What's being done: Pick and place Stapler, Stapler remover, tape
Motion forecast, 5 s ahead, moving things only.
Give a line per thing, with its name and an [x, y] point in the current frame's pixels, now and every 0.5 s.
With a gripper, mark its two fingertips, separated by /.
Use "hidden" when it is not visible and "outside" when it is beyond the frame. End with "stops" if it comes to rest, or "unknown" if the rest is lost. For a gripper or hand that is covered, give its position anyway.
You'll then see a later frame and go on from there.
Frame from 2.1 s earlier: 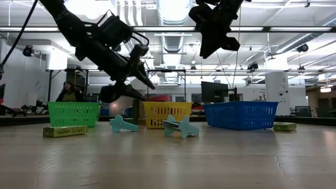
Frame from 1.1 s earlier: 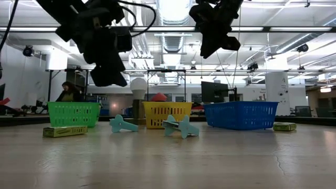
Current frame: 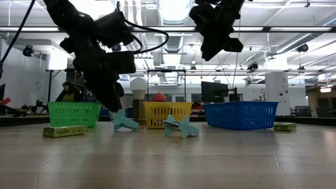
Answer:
teal star-shaped staple remover: [123, 121] [122, 124] [121, 123] [122, 117] [125, 83] [154, 49] [160, 36] [161, 34] [162, 33] [212, 59] [248, 96]
robot's left gripper: [122, 117]/[120, 114] [126, 104]/[125, 102] [121, 122]/[119, 122] [119, 121]/[119, 121] [123, 81]/[123, 81] [148, 47]/[148, 47] [154, 33]/[154, 33] [155, 31]/[155, 31] [158, 25]/[158, 24] [158, 25]/[159, 18] [162, 63]/[162, 55]
robot's right gripper: [204, 58]/[206, 60] [205, 60]/[207, 62] [203, 60]/[205, 62] [203, 60]/[206, 62] [204, 56]/[207, 58] [184, 38]/[189, 45] [167, 27]/[174, 43] [165, 26]/[169, 38] [167, 30]/[168, 32] [212, 56]/[213, 58] [248, 88]/[250, 89]

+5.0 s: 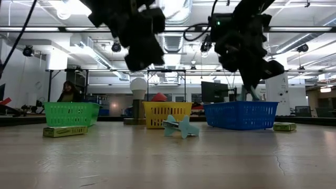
teal star-shaped staple remover: [181, 127] [181, 127] [181, 127] [181, 127] [181, 127] [182, 127] [185, 127] [190, 127] [191, 127] [192, 128] [197, 96]
robot's left gripper: [162, 63]/[162, 55] [163, 94]/[164, 87] [165, 107]/[165, 100] [167, 108]/[166, 101] [169, 70]/[168, 64] [164, 112]/[163, 108] [169, 125]/[169, 122] [180, 117]/[182, 113] [179, 119]/[181, 117] [181, 124]/[181, 124] [185, 98]/[185, 98]
robot's right gripper: [248, 88]/[250, 89] [241, 95]/[249, 98] [219, 76]/[229, 82] [216, 74]/[226, 80] [216, 75]/[225, 80] [216, 76]/[224, 81] [216, 76]/[224, 81] [216, 77]/[223, 80] [215, 77]/[222, 80] stops

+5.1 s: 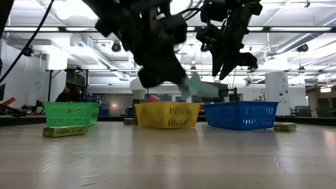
teal star-shaped staple remover: [198, 88] [206, 71] [222, 84] hidden hidden hidden hidden hidden hidden hidden hidden
small yellow-green staple box: [285, 127] [285, 127] [285, 127] [285, 127] [285, 127] [285, 127] [285, 125] [286, 123] [293, 120] [297, 118] [297, 118]
robot's left gripper: [187, 86]/[187, 86] [198, 70]/[198, 70] [214, 79]/[214, 79] [214, 85]/[217, 82] [205, 70]/[209, 62] [200, 68]/[204, 60] [199, 69]/[203, 61] [199, 66]/[203, 58] [199, 67]/[202, 59] [198, 66]/[202, 59] [196, 68]/[199, 61]
robot's right gripper: [214, 76]/[220, 79] [221, 60]/[225, 63] [225, 44]/[229, 47] [242, 52]/[246, 54] [281, 50]/[284, 53] [311, 88]/[311, 94] [284, 116]/[295, 121] [287, 133]/[295, 131] [294, 131]/[297, 131] [318, 112]/[318, 114] outside/[335, 99]

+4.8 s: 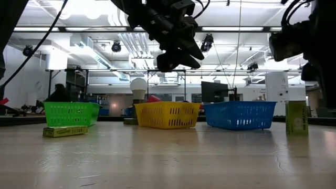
small yellow-green staple box: [297, 118] [297, 118] [297, 118] [296, 116] [240, 48] [217, 11] [209, 15] [189, 28] [118, 73] hidden hidden
robot's left gripper: [198, 67]/[201, 59] [196, 68]/[199, 61] [196, 68]/[199, 60] [196, 68]/[199, 60] [195, 50]/[195, 39] [208, 22]/[206, 8] [208, 21]/[207, 11] [190, 30]/[190, 25] [107, 80]/[106, 79] [73, 102]/[73, 102] [79, 100]/[81, 98]
robot's right gripper: [335, 108]/[334, 109] [309, 84]/[304, 88] [301, 107]/[292, 108] [297, 115]/[294, 115] [243, 48]/[243, 50] [219, 8]/[219, 11] [213, 11]/[214, 14] [204, 7]/[209, 21] [212, 15]/[217, 32] [244, 44]/[246, 61] [297, 40]/[271, 70]

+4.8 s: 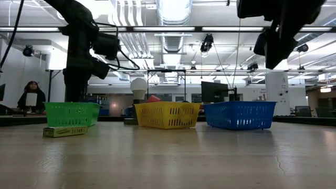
small yellow-green staple box: hidden hidden hidden [327, 158] [233, 86] [170, 28] [156, 17] [151, 15] [146, 12] [140, 24] [114, 50]
robot's left gripper: [76, 103]/[77, 102] [90, 88]/[95, 82] [97, 73]/[104, 65] [99, 61]/[103, 51] [120, 32]/[122, 15] [121, 24]/[126, 7] [130, 19]/[135, 2] [138, 22]/[144, 4] [144, 23]/[149, 7] [146, 20]/[147, 16] [115, 55]/[117, 53]
robot's right gripper: [280, 43]/[267, 68] outside/[285, 88] outside/[332, 135] outside [239, 93]/[230, 98] [161, 19]/[163, 26] [149, 16]/[153, 21] [143, 12]/[148, 17] [142, 11]/[146, 16] [143, 3]/[151, 14] [156, 5]/[165, 20]

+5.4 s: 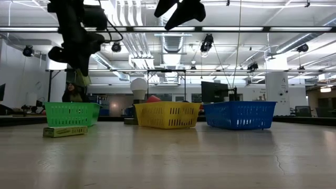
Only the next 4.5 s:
small yellow-green staple box: [65, 131] [65, 131] [65, 131] [65, 131] [64, 129] [68, 115] [77, 97] [80, 95] hidden hidden
robot's left gripper: [83, 75]/[85, 74] [74, 88]/[80, 86] [91, 67]/[99, 56] [83, 80]/[96, 70] [70, 121]/[82, 117] [63, 134]/[70, 134] [81, 84]/[86, 82] [87, 91]/[91, 90] [93, 102]/[103, 98] [107, 28]/[107, 18]
robot's right gripper: [158, 17]/[167, 28] [155, 34]/[165, 47] [170, 50]/[180, 60] [204, 51]/[203, 60] [234, 4]/[230, 18] [244, 0]/[241, 13] outside outside [261, 17]/[260, 19] [275, 23]/[274, 25]

